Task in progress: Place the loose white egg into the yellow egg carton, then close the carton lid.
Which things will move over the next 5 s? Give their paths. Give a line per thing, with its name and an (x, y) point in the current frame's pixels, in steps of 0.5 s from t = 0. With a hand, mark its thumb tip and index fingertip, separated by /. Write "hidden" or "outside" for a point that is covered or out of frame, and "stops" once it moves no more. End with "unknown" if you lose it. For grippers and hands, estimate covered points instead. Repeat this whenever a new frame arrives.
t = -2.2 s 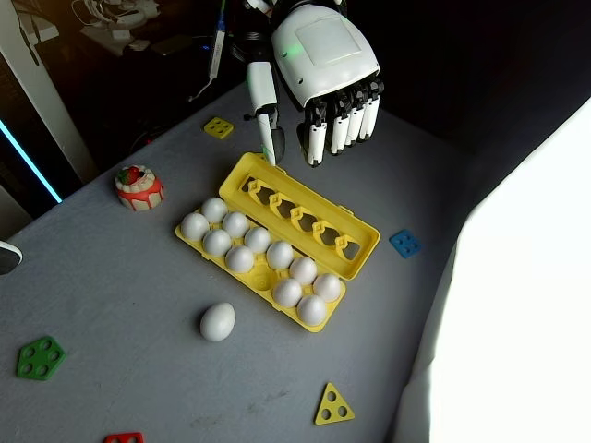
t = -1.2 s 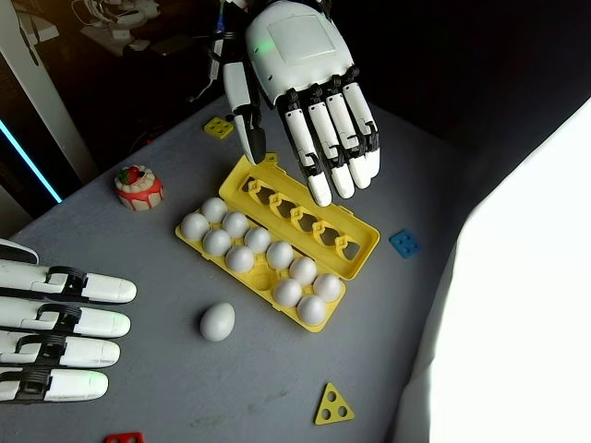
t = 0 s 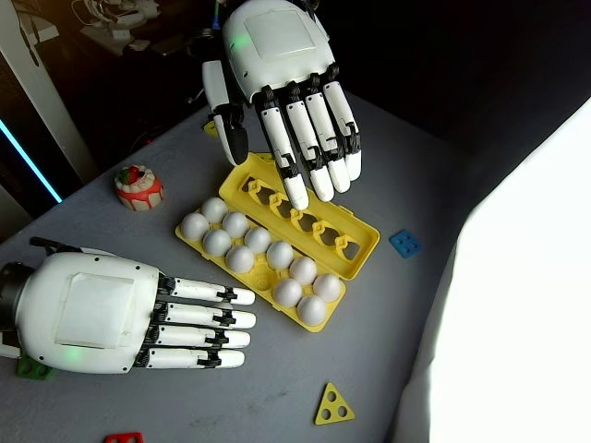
white egg: (218, 322) (218, 322) (218, 322) (218, 322) (218, 322) (218, 319) (220, 312) (224, 303) (239, 287) (254, 271) (260, 265)
left robot hand: (155, 282)/(254, 297) (190, 302)/(253, 316) (198, 305)/(261, 322) (204, 308)/(268, 324) (206, 309)/(266, 324) (209, 306)/(263, 321) (211, 300)/(260, 317) (215, 292)/(260, 311) (230, 275)/(274, 299) (245, 258)/(288, 288) (251, 252)/(294, 282)
right robot hand: (238, 165)/(301, 209) (250, 166)/(310, 207) (250, 167)/(311, 208) (248, 169)/(313, 208) (248, 170)/(312, 206) (249, 172)/(312, 208) (243, 179)/(306, 220) (241, 185)/(305, 228) (261, 184)/(325, 221) (281, 182)/(344, 215) (288, 180)/(353, 211)

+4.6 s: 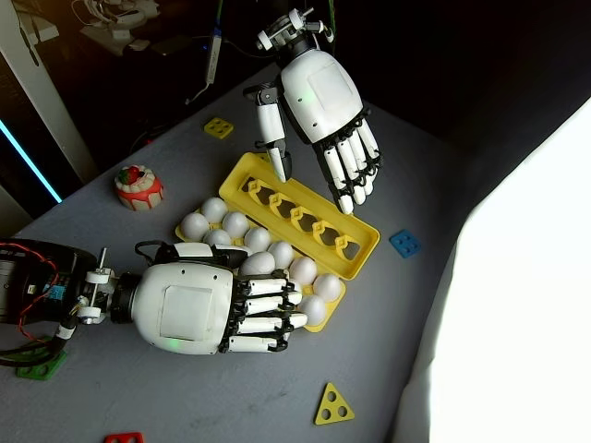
left robot hand: (248, 255)/(291, 285) (252, 251)/(295, 282) (256, 247)/(298, 278) (259, 234)/(326, 287) (231, 252)/(307, 309) (153, 329)/(226, 414) (73, 388)/(148, 441) (43, 367)/(120, 441) (47, 368)/(126, 441) stops
right robot hand: (284, 182)/(348, 213) (290, 180)/(354, 210) (295, 177)/(360, 208) (295, 176)/(360, 206) (308, 175)/(371, 201) (331, 178)/(382, 194) (341, 182)/(359, 196) (333, 189)/(346, 200) (329, 196)/(342, 207) (324, 201)/(337, 211) (322, 203)/(334, 214)

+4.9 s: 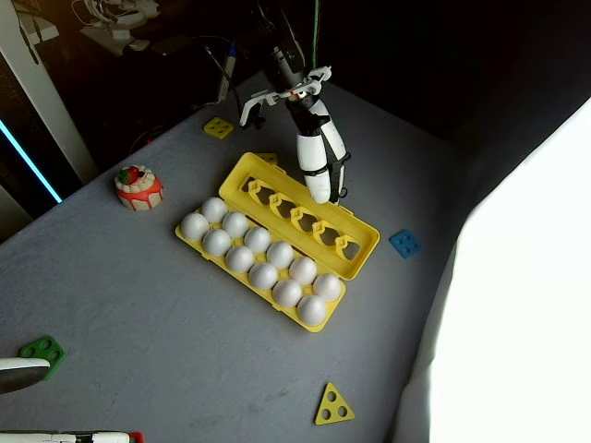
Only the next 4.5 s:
yellow egg carton: (277, 242) (275, 242) (269, 248) (261, 259) (259, 263) stops
left robot hand: (50, 368)/(129, 439) (50, 368)/(129, 439) (50, 367)/(129, 438) (50, 367)/(128, 438) (50, 367)/(129, 438) (50, 367)/(129, 438) (50, 367)/(129, 438) (51, 366)/(101, 434) (51, 365)/(73, 429) (52, 365)/(51, 425)
right robot hand: (321, 203)/(333, 213) (324, 205)/(337, 217) (306, 212)/(325, 230) (254, 221)/(284, 249) (211, 224)/(249, 253) (193, 227)/(233, 253) (191, 227)/(233, 254) (207, 214)/(253, 232) (223, 200)/(273, 210) (236, 189)/(289, 193)

